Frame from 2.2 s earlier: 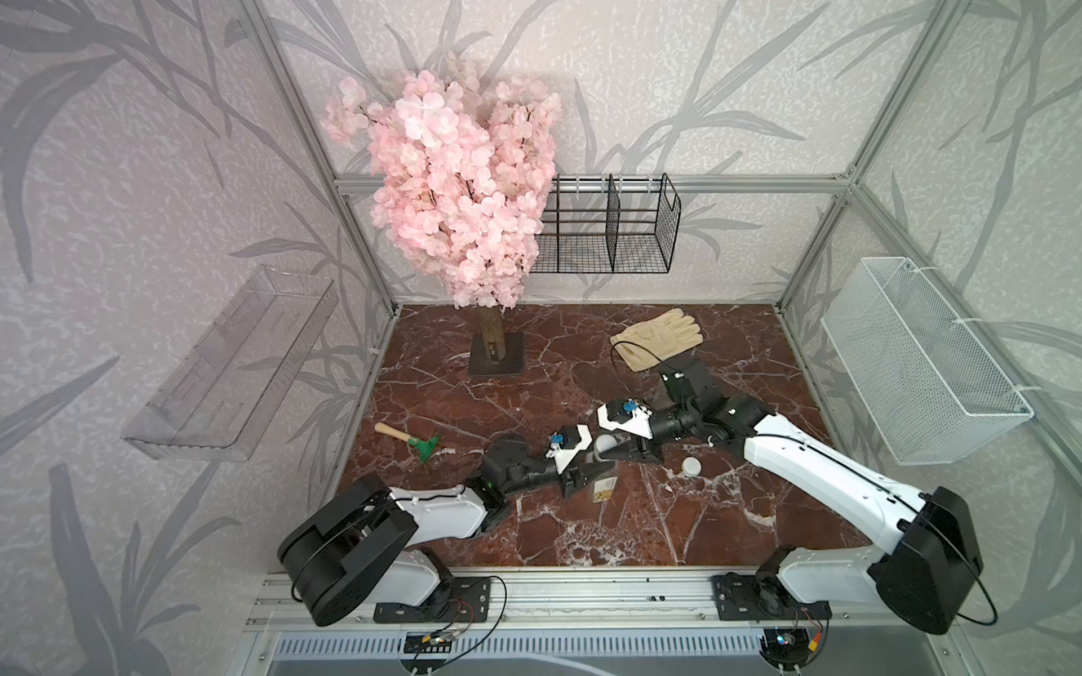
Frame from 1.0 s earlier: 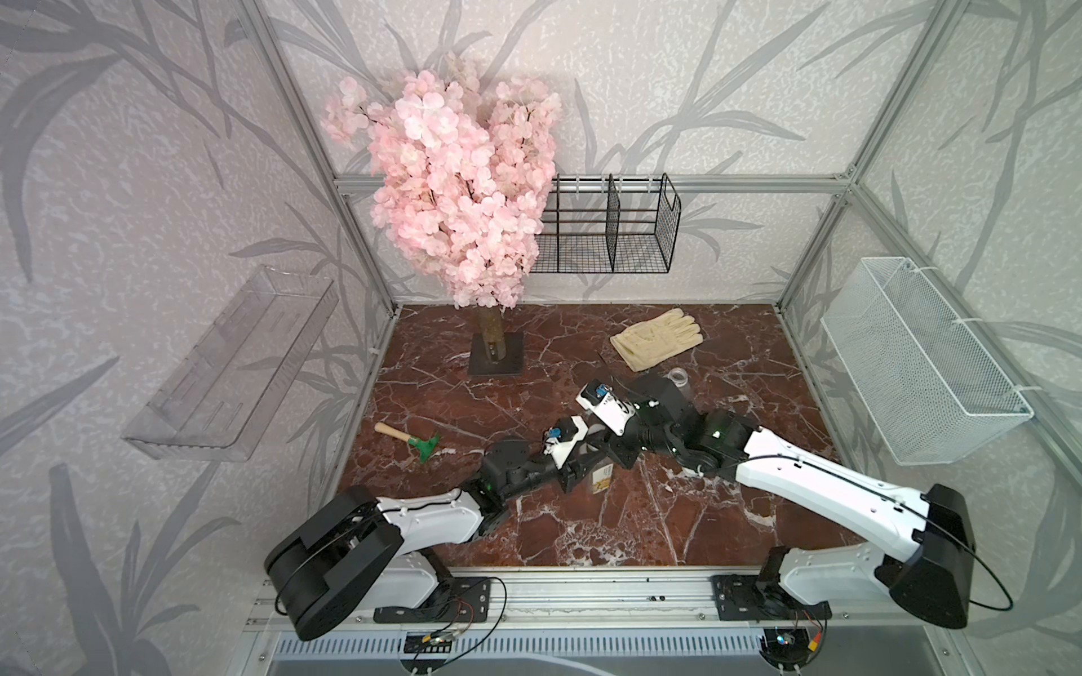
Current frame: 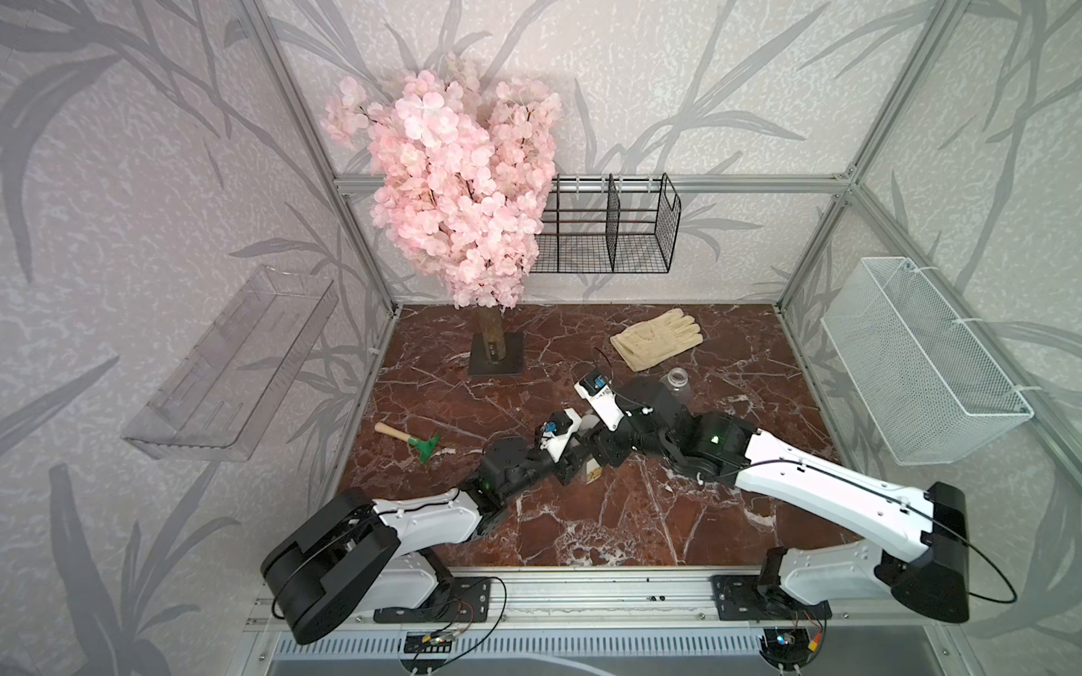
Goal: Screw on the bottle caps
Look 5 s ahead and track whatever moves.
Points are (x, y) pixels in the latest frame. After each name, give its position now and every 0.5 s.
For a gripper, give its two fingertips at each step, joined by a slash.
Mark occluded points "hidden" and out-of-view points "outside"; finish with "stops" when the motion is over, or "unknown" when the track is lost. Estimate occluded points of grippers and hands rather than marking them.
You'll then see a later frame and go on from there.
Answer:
robot's right gripper: (575, 435)/(600, 410) (614, 452)/(615, 415) (603, 458)/(594, 422) (596, 450)/(589, 421) (596, 451)/(590, 426) (594, 449)/(589, 429) (583, 439)/(586, 420) (570, 428)/(582, 412) (569, 429)/(584, 415) (604, 444)/(615, 403) (605, 457)/(594, 419)

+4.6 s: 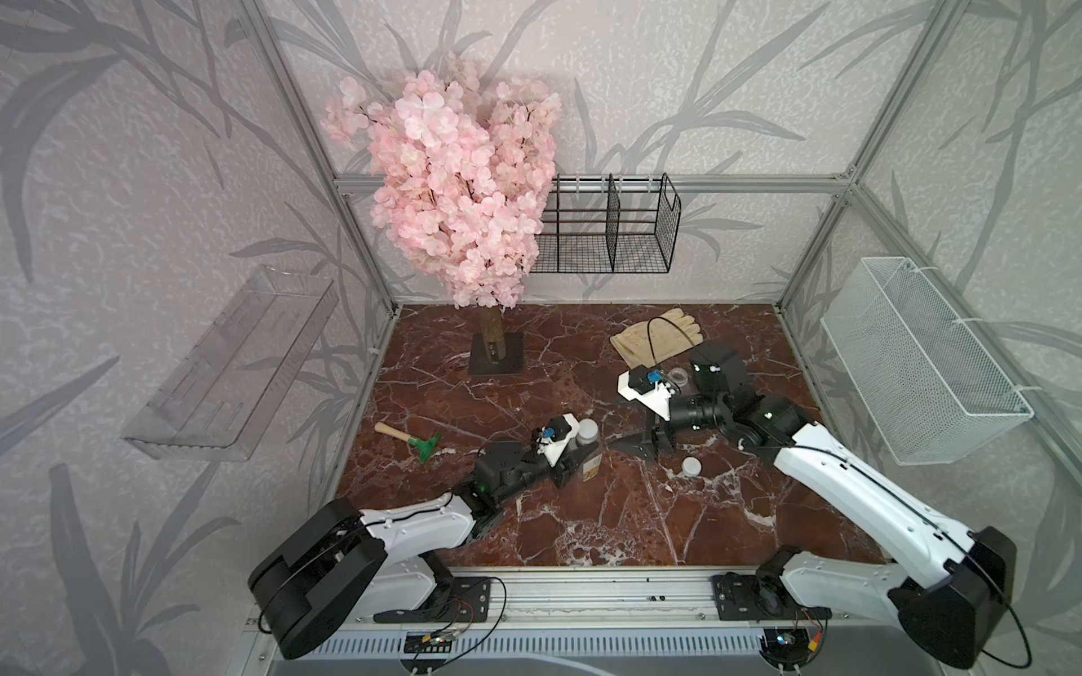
robot's right gripper: (608, 446)/(612, 404) (604, 456)/(592, 419) (599, 454)/(588, 422) (599, 457)/(590, 432) (596, 455)/(590, 435) (587, 449)/(588, 428) (575, 439)/(584, 419) (597, 445)/(605, 405) (611, 452)/(601, 415) (601, 458)/(592, 425) (596, 450)/(590, 430)

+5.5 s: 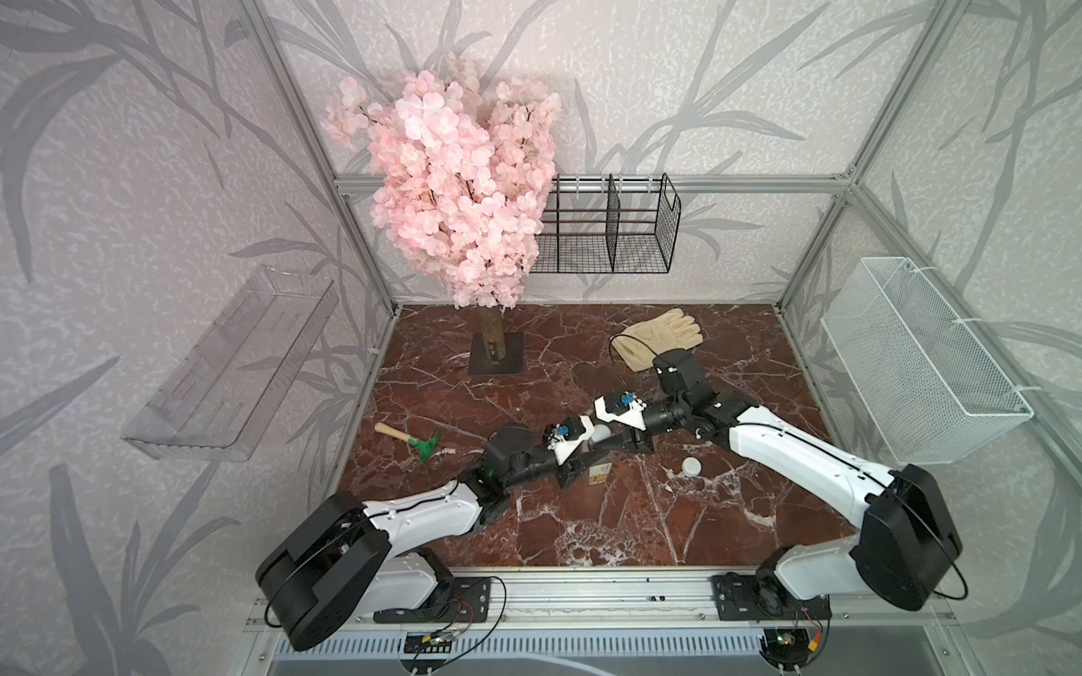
yellow-labelled bottle: (598, 456) (595, 451) (590, 446) (563, 423) (546, 395) (559, 379) stops
white bottle cap: (600, 433) (593, 426) (588, 422) (562, 399) (545, 369) (559, 352) stops
robot's left gripper: (599, 434)/(607, 451) (589, 427)/(600, 442) (583, 424)/(595, 439) (561, 410)/(575, 421) (533, 372)/(548, 378) (555, 355)/(569, 362) (559, 353)/(574, 360) (559, 354)/(577, 364) (546, 354)/(579, 372) (512, 365)/(554, 379) (504, 381)/(546, 394)
robot's right gripper: (592, 448)/(589, 428) (579, 439)/(583, 419) (574, 439)/(583, 410) (594, 444)/(613, 399) (622, 451)/(648, 411) (634, 452)/(663, 417) (637, 453)/(668, 418) (641, 448)/(674, 419) (663, 419)/(705, 398) (670, 398)/(715, 385) (663, 380)/(707, 372)

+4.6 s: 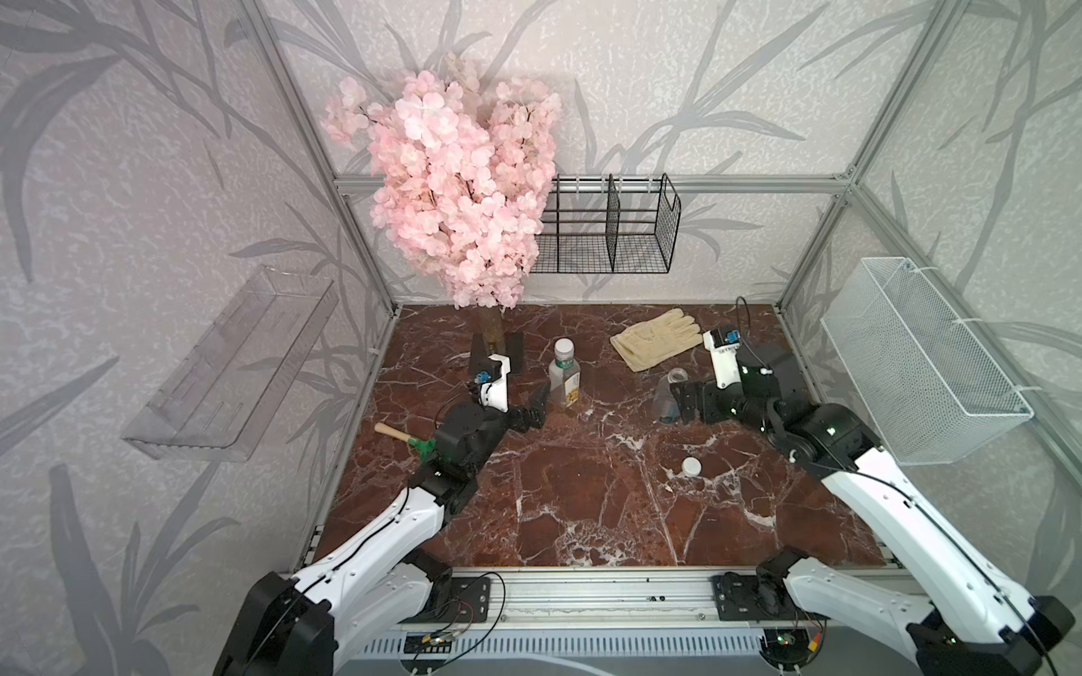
clear plastic bottle: (671, 397) (671, 397) (671, 397) (671, 397) (668, 394) (640, 392) (615, 398) (612, 406) stops
robot's left gripper: (505, 370)/(548, 381) (506, 383)/(547, 397) (509, 384)/(549, 398) (509, 385)/(549, 399) (510, 385)/(550, 399) stops
robot's right gripper: (671, 388)/(716, 377) (663, 381)/(705, 375) (665, 371)/(697, 368) (664, 379)/(689, 376) (669, 379)/(688, 376) (639, 370)/(657, 366) (610, 385)/(627, 378) (607, 391)/(624, 383) (603, 396)/(629, 385) (613, 390)/(651, 375) (674, 454)/(718, 450)

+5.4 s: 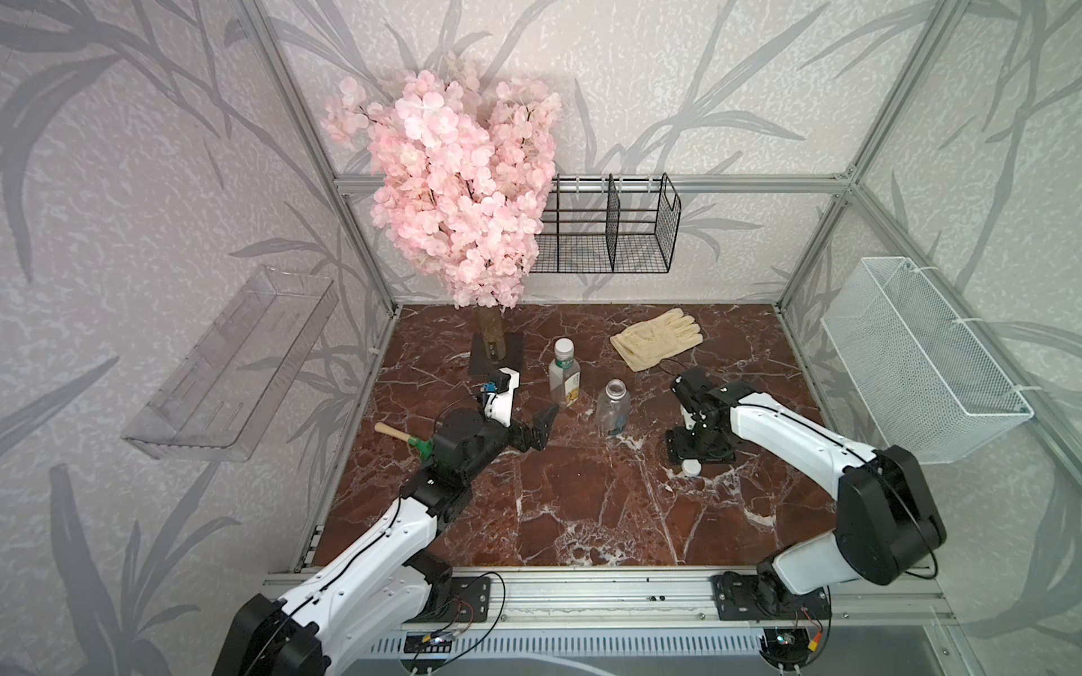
white bottle cap: (692, 466) (692, 466) (692, 466) (692, 465) (694, 461) hidden hidden (617, 390) (621, 408) (625, 429) (633, 461)
robot's left gripper: (519, 388)/(557, 406) (520, 389)/(558, 407) (520, 389)/(558, 407) (520, 389)/(559, 407) (521, 389)/(559, 407) (539, 390)/(572, 416) (551, 396)/(581, 427) stops
robot's right gripper: (672, 461)/(709, 461) (677, 466)/(704, 467) (679, 466)/(701, 466) (680, 469)/(702, 469) (685, 467)/(704, 467) (654, 389)/(673, 386) (615, 383)/(632, 377) (611, 388)/(629, 381) stops

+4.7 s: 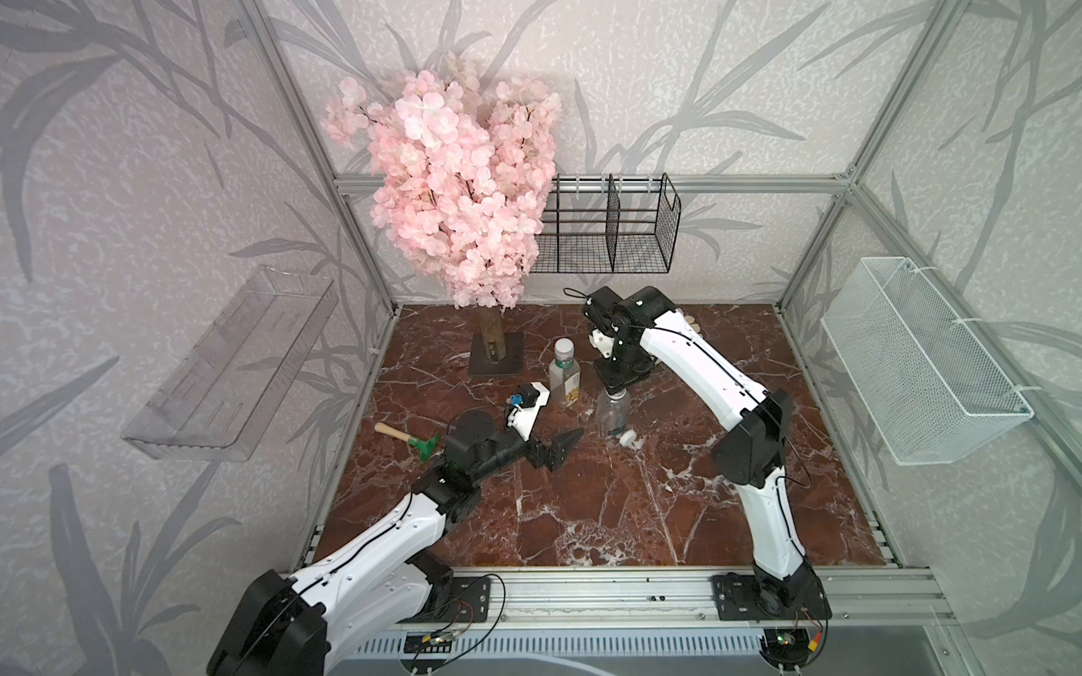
white bottle cap: (627, 438) (638, 477) (642, 496) (642, 497) (642, 497) (643, 497) hidden hidden (618, 389) stops
robot's right gripper: (609, 393)/(625, 385) (613, 399)/(635, 390) (632, 470)/(670, 453) (629, 490)/(658, 478) (630, 496)/(654, 487) (632, 499)/(653, 492) (636, 496)/(653, 490) (622, 405)/(640, 399) (610, 384)/(627, 377) stops

